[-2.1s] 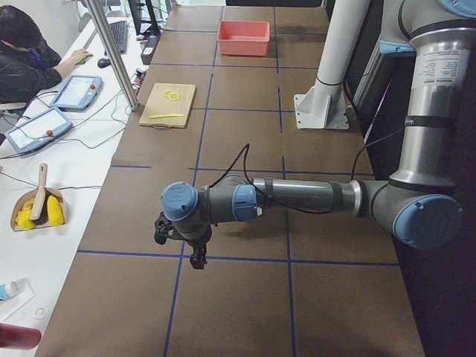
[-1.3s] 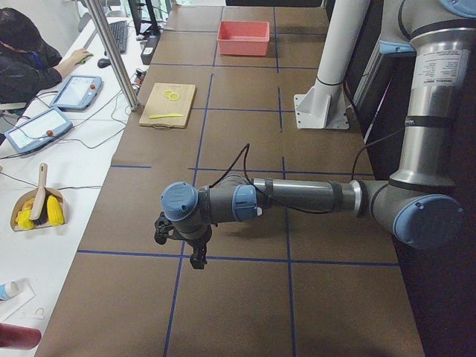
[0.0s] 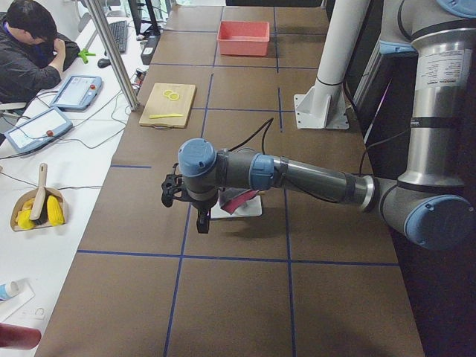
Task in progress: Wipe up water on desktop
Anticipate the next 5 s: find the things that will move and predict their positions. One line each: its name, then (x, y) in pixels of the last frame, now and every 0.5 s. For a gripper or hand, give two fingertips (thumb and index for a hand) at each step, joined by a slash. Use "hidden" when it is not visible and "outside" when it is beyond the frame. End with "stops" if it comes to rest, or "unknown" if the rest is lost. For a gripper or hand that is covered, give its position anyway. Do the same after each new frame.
person's hand: (57, 45)/(57, 39) (57, 51)/(58, 46) (56, 54)/(58, 49) stops
robot's left gripper: (206, 230)/(209, 203) (221, 206)/(221, 182) (235, 203)/(233, 180) (235, 202)/(233, 180) (235, 201)/(233, 182) (234, 200)/(233, 184) (234, 202)/(233, 186) (236, 201)/(235, 187) (236, 197)/(235, 191) (236, 195)/(236, 192) (233, 190)/(233, 189)

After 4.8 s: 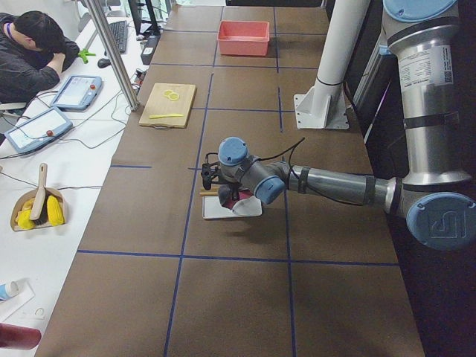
red and grey cloth: (234, 196) (230, 187) (223, 162) (216, 135) (214, 118) (216, 105) (218, 96) (220, 91) (221, 86) (231, 85) (241, 85)
robot's left gripper: (235, 192)/(235, 191) (231, 183)/(231, 182) (223, 155)/(222, 154) (208, 118)/(208, 117) (212, 96)/(211, 95) (215, 89)/(214, 88) (216, 79)/(216, 78) (213, 76)/(212, 75) (218, 71)/(218, 71) (230, 70)/(229, 70) (239, 70)/(238, 69)
robot's right gripper: (230, 5)/outside (229, 7)/(228, 1) (227, 18)/(227, 14) (225, 29)/(225, 26) (223, 41)/(220, 37) (229, 57)/(223, 49) (233, 66)/(226, 56) (241, 73)/(233, 63) (248, 78)/(238, 67) stops

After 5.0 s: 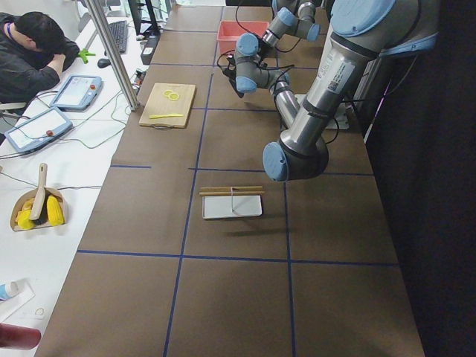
red and grey cloth: (241, 85) (242, 85) (243, 85) (243, 85) (243, 85) (243, 85) (242, 82) (240, 74) (238, 68) (237, 60) (238, 53)
robot's left gripper: (239, 70)/(238, 69) (240, 70)/(239, 69) (239, 70)/(239, 70) (239, 70)/(239, 70) (243, 72)/(236, 67) (246, 74)/(231, 63) (239, 75)/(223, 65) (222, 85)/(206, 72) (204, 106)/(193, 86) (194, 134)/(188, 112) (187, 161)/(184, 138)
robot's right gripper: (249, 79)/(239, 68) (248, 79)/(240, 69) (244, 78)/(241, 74) (243, 76)/(242, 75) (243, 76)/(242, 75) (243, 76)/(242, 75) (242, 75)/(242, 74) (241, 73)/(241, 72) (239, 68)/(239, 68) (237, 55)/(237, 54) (238, 48)/(237, 48)

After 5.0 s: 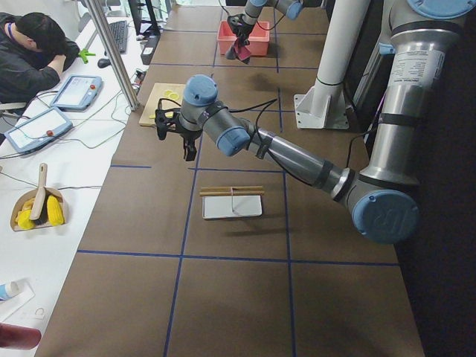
red and grey cloth: (238, 52) (237, 61) (244, 70) (253, 79) (250, 82) (247, 84) (240, 80) (233, 76) (233, 76) (248, 86) (256, 91)
robot's left gripper: (187, 158)/(184, 135) (192, 181)/(190, 157) (193, 185)/(192, 161) (193, 185)/(192, 161) (193, 185)/(192, 161) (196, 188)/(194, 164) (198, 195)/(196, 171) (203, 206)/(202, 181) (207, 220)/(207, 195) (206, 228)/(207, 203) (206, 229)/(207, 204)
robot's right gripper: (238, 48)/(237, 47) (236, 56)/(235, 56) (240, 71)/(240, 70) (253, 80)/(252, 79) (257, 87)/(257, 87) (245, 83)/(244, 83) (232, 77)/(232, 76) (224, 71)/(224, 70) (229, 75)/(229, 75) (245, 85)/(245, 85) (260, 95)/(260, 94)

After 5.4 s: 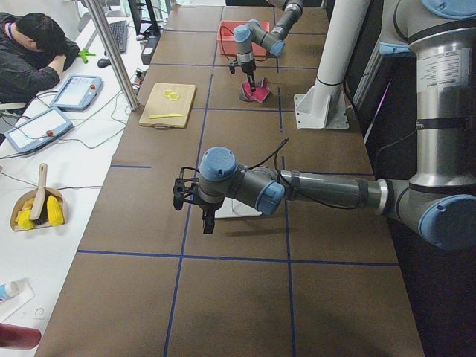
red and grey cloth: (255, 91) (240, 76) (226, 61) (228, 38) (232, 24) (238, 17) (243, 10) (241, 27) (240, 36) stops
person's hand: (56, 57)/(58, 52) (56, 57)/(58, 52) (56, 57)/(58, 52) (56, 57)/(58, 52) (56, 57)/(58, 52) (56, 57)/(58, 52) (56, 57)/(58, 52) (56, 51)/(58, 44) (52, 49)/(56, 42) (46, 50)/(53, 46) (43, 52)/(52, 49)
robot's left gripper: (206, 229)/(207, 204) (206, 228)/(207, 202) (207, 229)/(208, 204) (214, 242)/(215, 217) (207, 251)/(212, 225) (196, 261)/(201, 233) (194, 261)/(200, 233) (194, 261)/(200, 233) (194, 261)/(200, 233) stops
robot's right gripper: (254, 92)/(254, 92) (237, 80)/(237, 80) (224, 59)/(224, 59) (226, 33)/(226, 33) (231, 19)/(231, 18) (241, 5)/(240, 4) (244, 6)/(244, 5) (242, 9)/(240, 5) (241, 5)/outside (244, 2)/outside outside

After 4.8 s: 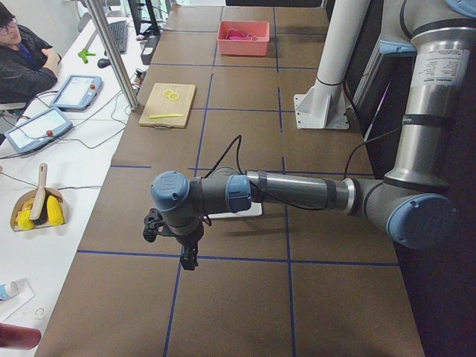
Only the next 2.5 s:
robot's left gripper: (195, 264)/(201, 236) (195, 264)/(201, 236) (199, 268)/(203, 240) (205, 273)/(209, 245) (208, 275)/(212, 246) (208, 275)/(212, 246)

